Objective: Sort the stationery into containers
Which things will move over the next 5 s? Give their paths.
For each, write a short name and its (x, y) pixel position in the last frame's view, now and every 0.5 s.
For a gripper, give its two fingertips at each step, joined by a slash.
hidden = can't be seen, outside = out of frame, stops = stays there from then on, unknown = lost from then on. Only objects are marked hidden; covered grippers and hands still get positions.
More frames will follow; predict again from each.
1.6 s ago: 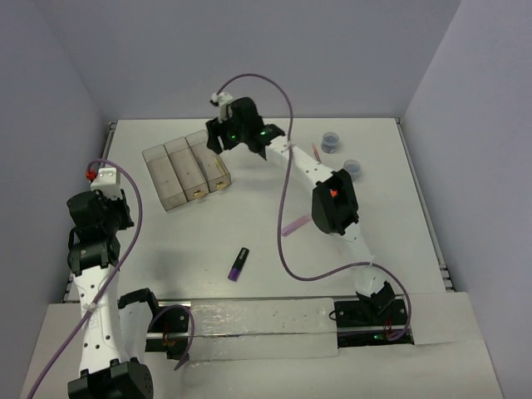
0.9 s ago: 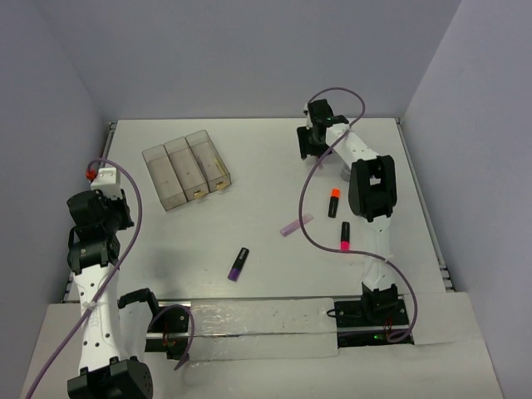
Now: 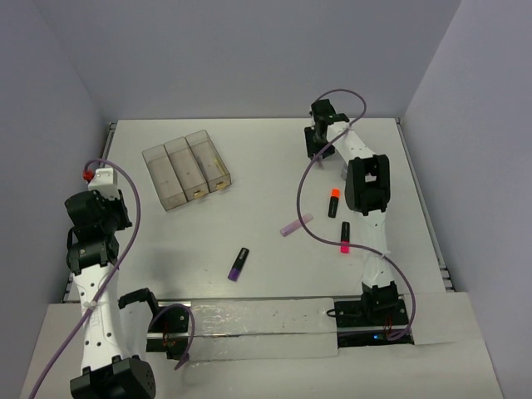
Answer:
thin pink pen: (318, 157) (321, 155) (325, 154) (325, 154) (325, 154) (324, 153) (322, 155) (318, 164) (313, 175) (304, 167) (253, 134)
small clear jar of blue clips: hidden hidden (330, 142) hidden hidden hidden hidden hidden (349, 138) stops
robot's right gripper: (311, 159)/(323, 158) (317, 158)/(317, 158) (310, 140)/(315, 139) (320, 151)/(330, 149) (324, 155)/(336, 154) (321, 159)/(332, 159) (324, 160)/(325, 160) (315, 181)/(321, 180) (313, 175)/(313, 175) (310, 174)/(310, 174) (238, 127)/(238, 127)

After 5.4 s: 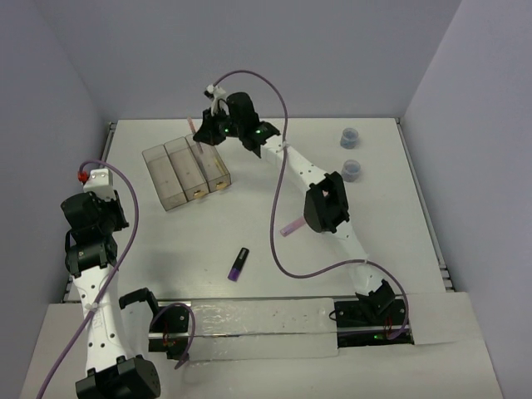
thin pink pen: (195, 136) (202, 144) (208, 154) (215, 163) stops
black highlighter with purple cap: (239, 263) (239, 263) (239, 263) (239, 263) (239, 263) (238, 264) (238, 264) (240, 262) (231, 218) (207, 151) (185, 146)
robot's left gripper: (116, 209)/(122, 208) (116, 209)/(122, 208) (115, 209)/(122, 208) (104, 184)/(122, 184) (190, 190)/(205, 201) (230, 238)/(248, 249) (237, 251)/(256, 265) (246, 259)/(246, 259) (248, 208)/(250, 209) (169, 125)/(172, 124) (182, 136)/(185, 134)
robot's right gripper: (194, 139)/(194, 139) (199, 151)/(199, 151) (199, 161)/(211, 153) (218, 131)/(235, 123) (285, 160)/(306, 159) (319, 156)/(341, 158) (330, 164)/(353, 165) (335, 162)/(358, 163) (333, 161)/(356, 163) (329, 161)/(351, 163) (329, 164)/(351, 166)

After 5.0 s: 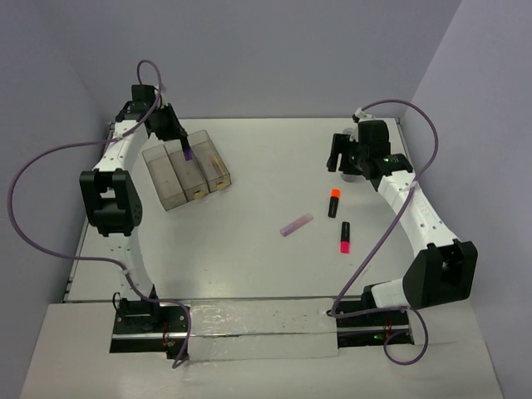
black highlighter with purple cap: (185, 145) (187, 163) (192, 168) stops
black highlighter with orange cap: (334, 203) (334, 203) (334, 203) (334, 203) (334, 203) (311, 187) (207, 117) (182, 152) (176, 166) (185, 167) (180, 173)
robot's left gripper: (183, 136)/(186, 134) (184, 153)/(187, 151) (180, 155)/(191, 148) (153, 128)/(170, 128) (118, 176)/(140, 175) (94, 180)/(117, 175) (94, 181)/(117, 175) (100, 183)/(122, 178) stops
robot's right gripper: (328, 164)/(350, 166) (328, 168)/(349, 169) (325, 178)/(347, 180) (323, 188)/(344, 189) (327, 196)/(344, 196) (329, 193)/(335, 193) (193, 104)/(199, 101) (177, 147)/(182, 144) (170, 158)/(176, 155) (172, 156)/(183, 151) (188, 145)/(210, 135)

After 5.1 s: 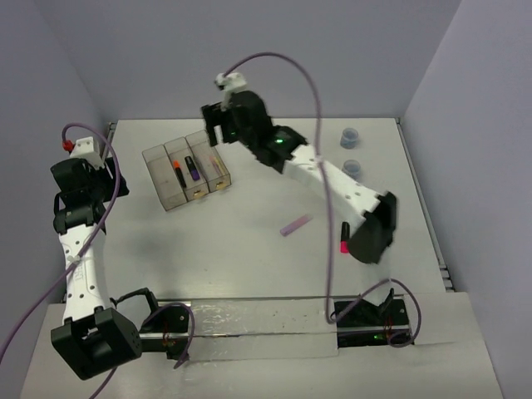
black highlighter with pink cap: (345, 237) (345, 237) (345, 237) (335, 227) (302, 177) (190, 115) (183, 153) (187, 173) stops
robot's left gripper: (103, 185)/(124, 179) (108, 184)/(129, 180) (110, 185)/(131, 181) (110, 185)/(131, 182) (112, 185)/(133, 182) (108, 184)/(130, 181) (108, 186)/(130, 183) (108, 186)/(130, 183) (121, 171)/(140, 170) (247, 161)/(262, 176) (287, 201)/(300, 218)
robot's right gripper: (208, 129)/(234, 119) (330, 222)/(357, 222) (330, 230)/(355, 234) (332, 232)/(340, 233) (304, 152)/(312, 153) (179, 123)/(186, 121) (175, 150)/(182, 148) (171, 157)/(188, 149) (204, 134)/(224, 128) (309, 128)/(330, 134) (351, 135)/(372, 146)

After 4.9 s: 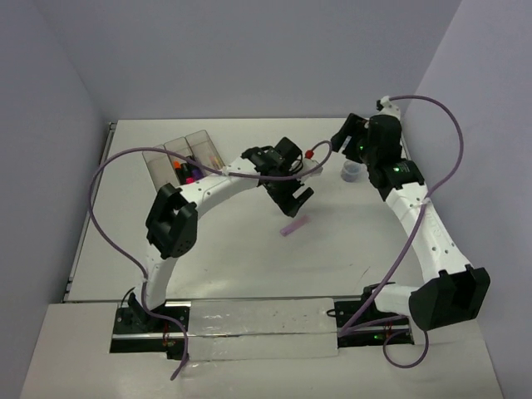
pastel lilac highlighter: (297, 224) (297, 224) (291, 216) (223, 132) (182, 149) (189, 167) stops
small clear jar of pastel clips: (351, 170) (351, 170) (351, 170) (351, 170) (351, 170) (351, 170) (351, 170) (351, 170) (351, 170) (323, 159) (270, 152)
robot's left gripper: (280, 198)/(294, 215) (284, 217)/(297, 236) (292, 227)/(293, 227) (212, 128)/(214, 128) (182, 152)/(184, 151) (179, 165)/(188, 158) (178, 161)/(188, 154) (178, 160)/(188, 153) (178, 159)/(188, 152) (178, 152)/(189, 146) (170, 138)/(186, 145)
robot's right gripper: (333, 138)/(355, 147) (353, 140)/(375, 150) (355, 141)/(376, 151) (351, 144)/(372, 153) (350, 145)/(370, 155) (345, 147)/(369, 157) (346, 152)/(372, 158) (342, 157)/(365, 161) (344, 167)/(360, 170) (334, 167)/(352, 167) (258, 137)/(275, 128)

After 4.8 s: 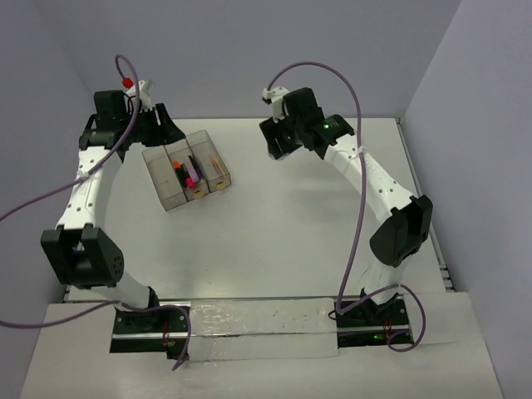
small clear jar of pastel clips: (280, 149) (249, 157) (238, 173) (231, 180) (229, 180) (229, 179) (229, 178) (230, 176) (222, 175) (182, 159) (143, 141)
robot's left gripper: (173, 137)/(185, 135) (165, 160)/(181, 187) (216, 167)/(226, 200) (227, 164)/(241, 193) (226, 161)/(240, 189) (224, 161)/(238, 189) (225, 166)/(236, 187) (226, 168)/(237, 186) (220, 176)/(233, 188) (141, 113)/(160, 118) (138, 137)/(155, 143)
robot's right gripper: (271, 149)/(288, 139) (240, 154)/(257, 149) (224, 180)/(240, 177) (216, 179)/(232, 175) (215, 178)/(231, 174) (213, 177)/(229, 174) (215, 174)/(230, 170) (216, 173)/(232, 169) (245, 154)/(264, 154) (258, 152)/(277, 153) (261, 161)/(282, 164)

